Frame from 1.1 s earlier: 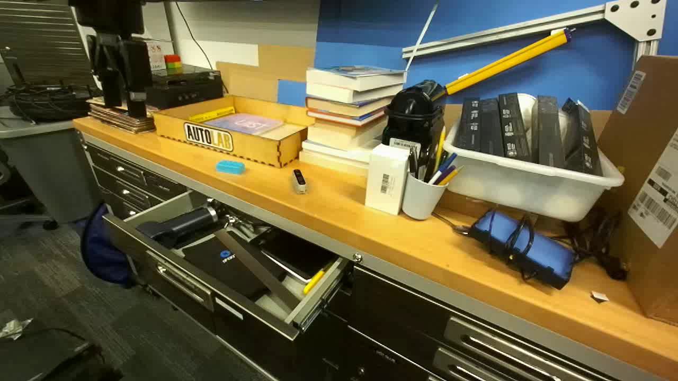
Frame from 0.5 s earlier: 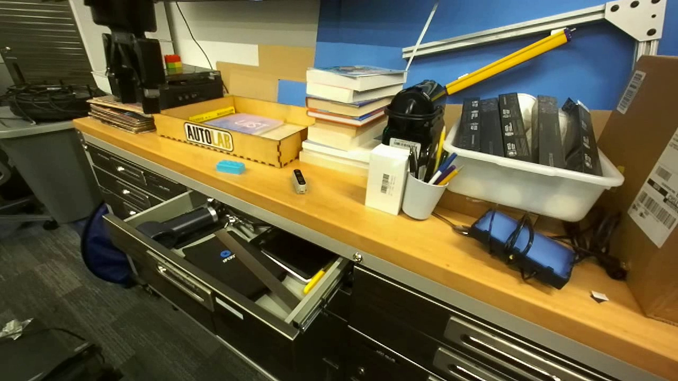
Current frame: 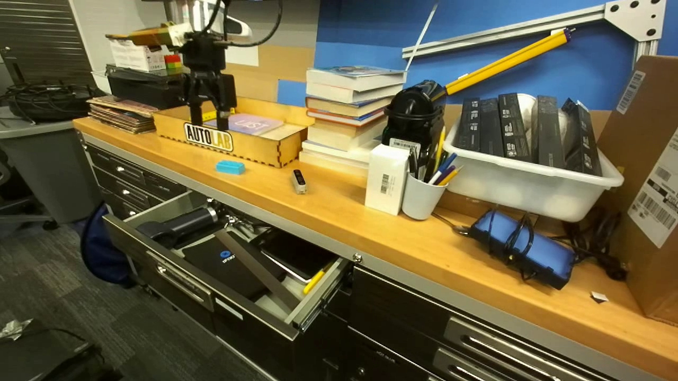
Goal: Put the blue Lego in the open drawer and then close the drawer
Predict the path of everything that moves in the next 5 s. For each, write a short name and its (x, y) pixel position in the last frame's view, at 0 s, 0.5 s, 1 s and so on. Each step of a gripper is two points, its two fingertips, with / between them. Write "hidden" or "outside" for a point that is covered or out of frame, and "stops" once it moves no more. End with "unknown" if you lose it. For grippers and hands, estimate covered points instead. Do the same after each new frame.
blue Lego brick: (230, 167) (230, 167) (230, 167) (232, 162) (232, 160) (229, 164) (212, 187) (191, 214) (179, 233) (182, 239) (184, 243)
gripper: (223, 130)/(199, 126) (245, 146)/(221, 143) (244, 152)/(216, 148) (257, 169)/(229, 163) (250, 170)/(221, 163) (242, 171)/(222, 167) (226, 175)/(215, 172) (192, 209)/(184, 204) (183, 246)/(181, 233) (167, 260)/(173, 232) (132, 285)/(130, 257)

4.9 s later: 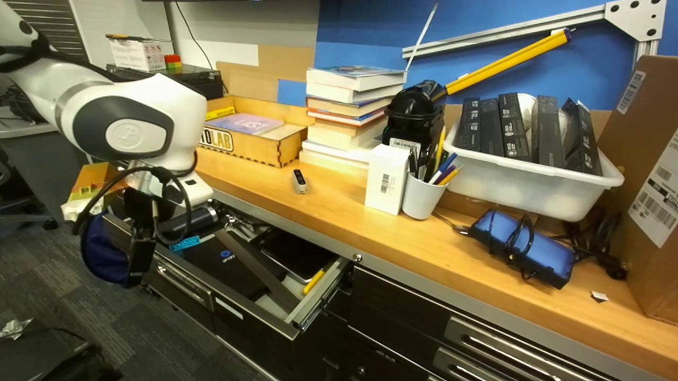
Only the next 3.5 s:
blue Lego brick: (184, 243) (190, 240) (208, 228) hidden hidden hidden hidden hidden
black drawer with metal handle: (227, 265) (232, 261) (246, 250) (263, 240) (266, 238) (266, 238) (269, 236) (270, 235)
gripper: (135, 282)/(136, 253) (140, 289)/(131, 263) (160, 278)/(154, 253) (201, 256)/(204, 233) (198, 252)/(205, 231) (168, 267)/(174, 248) (186, 268)/(200, 249) (189, 263)/(212, 246)

